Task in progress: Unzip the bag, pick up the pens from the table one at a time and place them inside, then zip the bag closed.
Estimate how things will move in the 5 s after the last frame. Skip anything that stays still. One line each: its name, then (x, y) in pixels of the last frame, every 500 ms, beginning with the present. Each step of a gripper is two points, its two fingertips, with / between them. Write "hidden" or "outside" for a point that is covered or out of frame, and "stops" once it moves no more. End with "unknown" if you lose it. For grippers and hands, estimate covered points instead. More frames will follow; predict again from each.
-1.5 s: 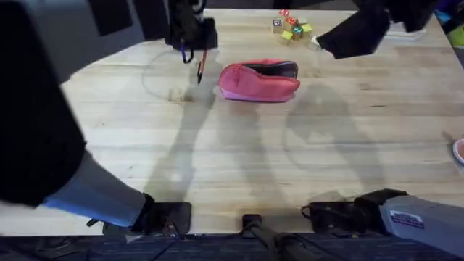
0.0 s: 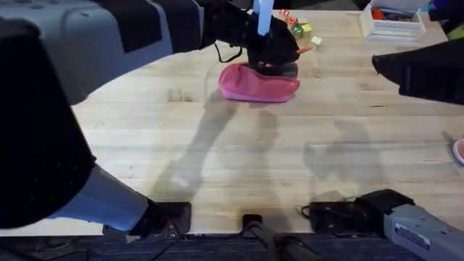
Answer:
orange pen: (291, 54) (291, 57) (262, 78) (256, 75) stops
robot's left gripper: (300, 51)/(300, 51) (299, 54)/(299, 54) (270, 75)/(270, 75) (255, 65)/(265, 85) (252, 48)/(266, 75) (231, 28)/(250, 59) (190, 28)/(209, 60) (165, 22)/(181, 59) (170, 30)/(183, 67) (187, 54)/(192, 83) (196, 61)/(200, 88)
robot's right gripper: (378, 53)/(433, 11) (373, 50)/(426, 10) (356, 50)/(404, 15) (356, 50)/(403, 15) (356, 50)/(403, 15) (356, 50)/(403, 15) (356, 50)/(403, 15) (356, 53)/(403, 18) (350, 62)/(392, 30) (346, 67)/(386, 36) (320, 61)/(352, 48)

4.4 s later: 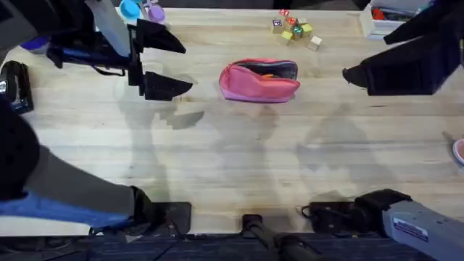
robot's left gripper: (185, 51)/(191, 82) (196, 61)/(199, 88) stops
robot's right gripper: (346, 67)/(386, 36) (329, 66)/(360, 43) (275, 75)/(308, 71) (204, 81)/(238, 67) (194, 69)/(238, 64) (198, 58)/(244, 65) (197, 68)/(240, 73) (193, 69)/(235, 74) (200, 63)/(238, 70) (198, 71)/(233, 76) (208, 68)/(239, 73)

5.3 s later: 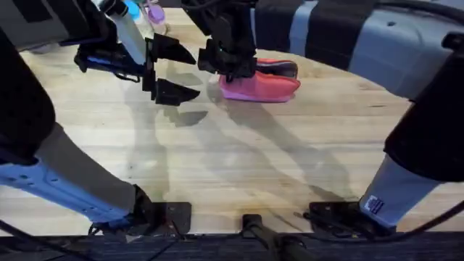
robot's left gripper: (195, 62)/(199, 89) (195, 62)/(199, 89) (195, 62)/(199, 89) (195, 62)/(199, 89) (195, 62)/(199, 89) (195, 62)/(199, 90) (203, 61)/(205, 90) (217, 64)/(219, 89) (228, 61)/(229, 85) (233, 73)/(234, 76) (234, 75)/(234, 75)
robot's right gripper: (216, 69)/(234, 72) (223, 71)/(230, 72) (229, 74)/(229, 74) (228, 72)/(228, 72) (227, 65)/(227, 65) (229, 64)/(229, 64) (232, 61)/(232, 61) (229, 56)/(229, 56) (228, 55)/(228, 55) (228, 55)/(228, 55) (234, 53)/(234, 53)

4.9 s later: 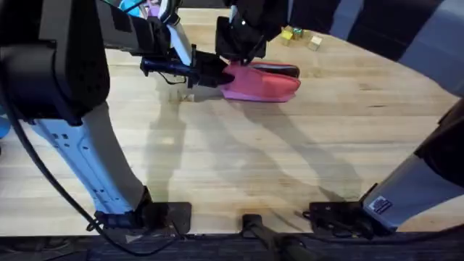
robot's left gripper: (234, 75)/(234, 75) (234, 74)/(234, 74) (234, 75)/(234, 75) (237, 76)/(237, 76) (237, 77)/(237, 77) (236, 76)/(236, 76) (236, 76)/(236, 76) (233, 65)/(235, 87) (233, 64)/(235, 87) (226, 55)/(232, 76) (197, 41)/(214, 65)
robot's right gripper: (231, 54)/(231, 54) (248, 52)/(248, 52) (296, 53)/(296, 53) (313, 70)/(313, 70) (305, 79)/(305, 79) (309, 65)/(335, 72) (321, 77)/(357, 80) (320, 76)/(357, 78) (320, 72)/(357, 75) stops

